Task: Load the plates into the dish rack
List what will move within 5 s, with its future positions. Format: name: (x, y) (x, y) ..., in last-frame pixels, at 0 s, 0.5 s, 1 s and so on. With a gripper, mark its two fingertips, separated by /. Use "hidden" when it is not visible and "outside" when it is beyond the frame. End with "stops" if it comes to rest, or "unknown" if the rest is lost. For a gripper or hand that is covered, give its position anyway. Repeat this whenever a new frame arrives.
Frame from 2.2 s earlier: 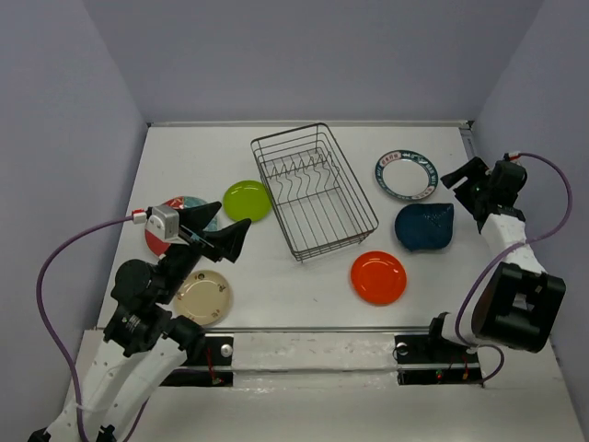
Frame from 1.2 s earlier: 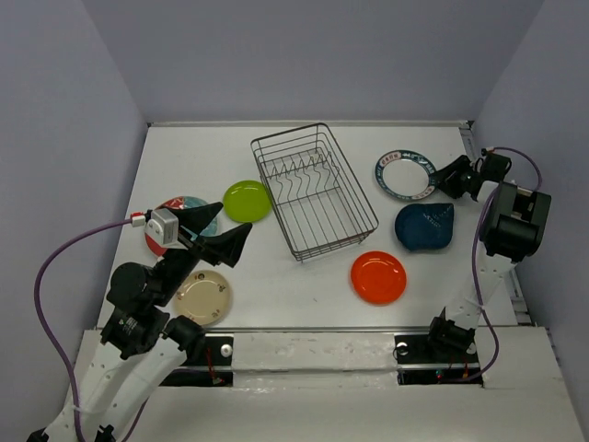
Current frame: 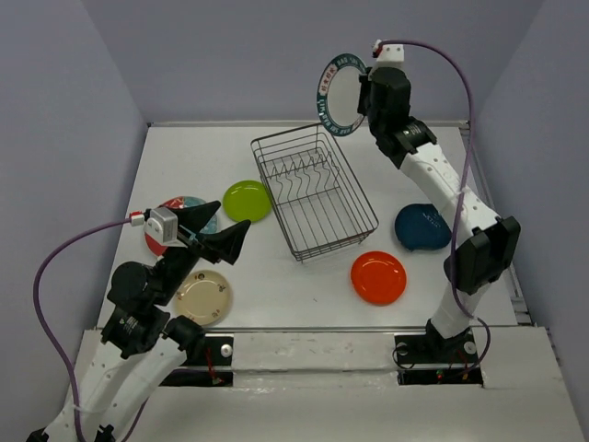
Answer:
white plate with green patterned rim: (342, 95) (333, 139) (332, 147) (328, 157) (329, 158) (329, 158) (329, 158) (329, 158) hidden (329, 158) (329, 158)
dark blue leaf-shaped plate: (424, 227) (424, 227) (424, 227) (424, 227) (424, 227) (424, 225) (431, 207) (401, 178) (322, 176) (305, 193) (300, 199)
robot's left gripper: (221, 201)/(249, 218) (219, 201)/(248, 218) (219, 201)/(248, 218) (219, 201)/(248, 218) (220, 203)/(248, 221) (215, 204)/(244, 221) (214, 201)/(243, 215) (239, 201)/(265, 213) (258, 196)/(281, 200) (283, 196)/(284, 196) (282, 203)/(284, 204)
robot's right gripper: (371, 88)/(371, 88) (352, 122)/(352, 122) (345, 131)/(345, 131) (334, 142)/(356, 136) (440, 209)/(454, 226) (434, 234)/(441, 252) (431, 239)/(431, 240) (428, 153)/(428, 153) (347, 176)/(348, 176) (324, 188)/(324, 188) (306, 192)/(313, 190)

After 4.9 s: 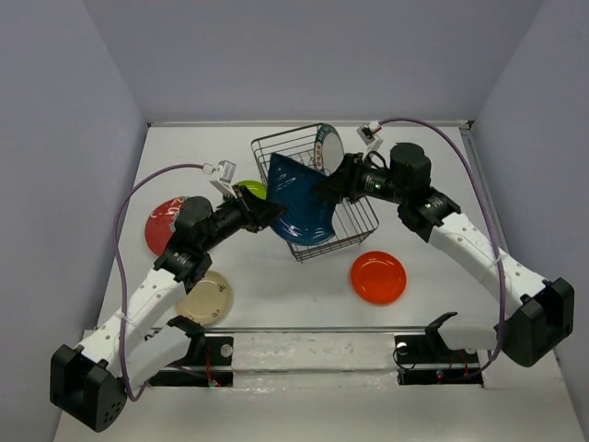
dark blue leaf-shaped plate: (301, 201) (300, 189) (309, 170) (312, 156) (317, 160) (316, 163) hidden (314, 167) stops
robot's left gripper: (282, 203)/(284, 204) (274, 198)/(281, 198) (222, 183)/(250, 186) (220, 195)/(251, 201) (222, 196)/(253, 203) (222, 196)/(253, 203) (222, 196)/(253, 203) (222, 196)/(253, 203) (225, 196)/(256, 202) (223, 202)/(254, 201) (225, 216)/(251, 209)
robot's right gripper: (309, 190)/(317, 188) (298, 195)/(301, 194) (315, 164)/(320, 164) (317, 144)/(323, 142) (320, 138)/(326, 135) (321, 137)/(327, 135) (319, 149)/(324, 147) (321, 158)/(327, 157) (309, 146)/(330, 142) (300, 193)/(315, 190) (335, 216)/(345, 215)

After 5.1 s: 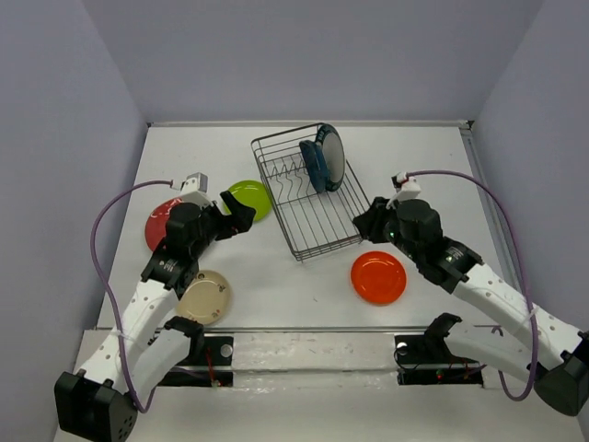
lime green plate: (247, 202) (247, 202) (247, 201) (248, 200) (244, 195) (227, 180) (232, 181) (244, 180) (263, 168) (294, 148) hidden
robot's left gripper: (227, 215)/(253, 209) (232, 229)/(240, 220) (229, 222)/(238, 210) (234, 212)/(235, 211) (223, 204)/(223, 204) (205, 199)/(205, 199) (202, 192)/(202, 192) (213, 194)/(213, 194) (205, 197)/(237, 195) (204, 205)/(236, 206) (206, 206)/(238, 209)
robot's right gripper: (354, 219)/(360, 219) (361, 227)/(367, 227) (357, 226)/(363, 226) (354, 227)/(361, 226) (336, 219)/(347, 217) (281, 200)/(297, 192) (261, 199)/(276, 189) (261, 200)/(272, 190) (283, 175)/(284, 175) (311, 159)/(311, 159) (319, 161)/(320, 161)

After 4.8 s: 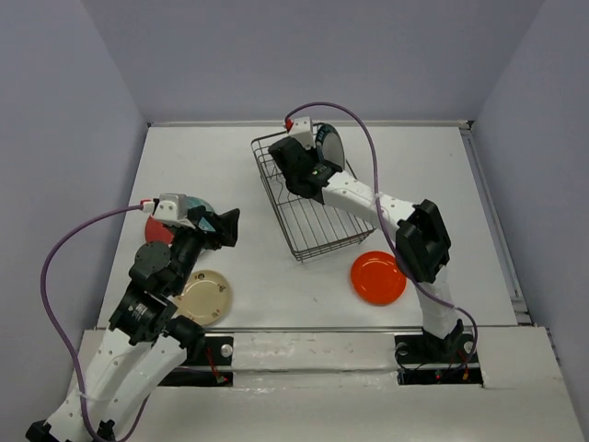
beige plate with small motifs: (202, 297) (202, 297) (202, 297) (202, 297) (202, 297) (204, 298) (217, 285) (245, 192) hidden hidden hidden
robot's left gripper: (205, 206)/(238, 208) (205, 206)/(237, 209) (204, 206)/(237, 209) (196, 206)/(229, 206) (177, 207)/(211, 202) (179, 207)/(213, 203) (176, 208)/(210, 203) (178, 207)/(212, 205) stops
robot's right gripper: (316, 162)/(317, 162) (320, 162)/(321, 162) (316, 169)/(320, 168) (293, 181)/(308, 177) (223, 284)/(236, 276) (219, 291)/(225, 289) (237, 282)/(237, 282) (301, 152)/(301, 152) (319, 153)/(319, 153) (324, 148)/(324, 148) (318, 154)/(318, 154)

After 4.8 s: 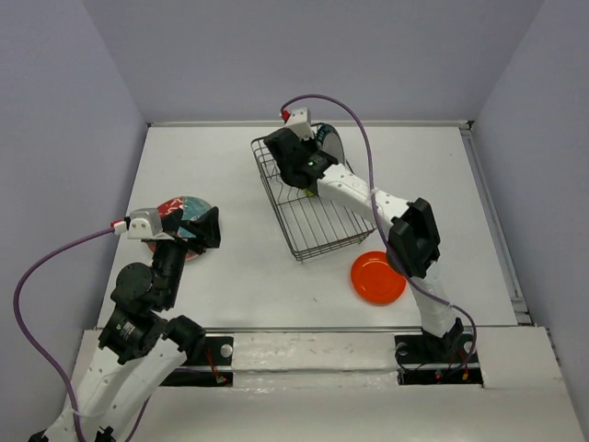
orange plate: (378, 277) (378, 277) (378, 277) (378, 277) (378, 277) (384, 279) (381, 286) (371, 288) (342, 264) (306, 247) (287, 193)
robot's left gripper: (182, 208)/(216, 206) (205, 206)/(238, 209) (299, 250)/(319, 262) (337, 290)/(359, 302) (343, 282)/(365, 289) (355, 279)/(367, 282) (368, 274)/(368, 274) (346, 278)/(346, 278) (309, 249)/(309, 249) (277, 246)/(278, 246) (186, 209)/(224, 207)
robot's right gripper: (320, 153)/(320, 153) (305, 156)/(320, 153) (347, 157)/(366, 157) (384, 169)/(403, 171) (380, 178)/(397, 179) (376, 183)/(392, 183) (376, 187)/(391, 187) (354, 219)/(371, 212) (330, 247)/(345, 224) (317, 248)/(317, 248) (295, 153)/(295, 152)

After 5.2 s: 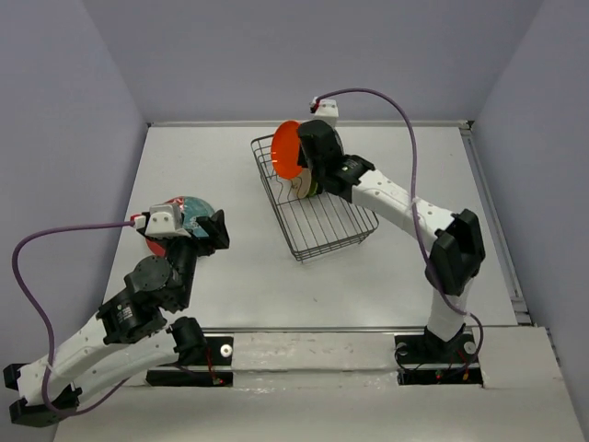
orange plate: (288, 149) hidden hidden (291, 176) stops
red plate with teal flower: (181, 228) (181, 228) (181, 228) (181, 228) (181, 228) (183, 225) (191, 211) (208, 198) (220, 169) (252, 173) (255, 178)
robot's left gripper: (184, 212)/(221, 209) (187, 211)/(224, 209) (193, 209)/(230, 208) (210, 206)/(243, 199) (173, 251)/(189, 227) (178, 263)/(185, 240) (184, 234)/(184, 234) (193, 224)/(193, 224) (194, 186)/(194, 186) (224, 189)/(224, 189) (215, 194)/(234, 186)
robot's right gripper: (306, 145)/(307, 145) (308, 149)/(308, 149) (306, 156)/(306, 156) (284, 164)/(307, 160) (293, 180)/(318, 174) (296, 200)/(318, 192) (293, 202)/(315, 194) (264, 202)/(286, 188) (257, 174)/(278, 166) (261, 168)/(275, 165) (278, 166)/(279, 166)

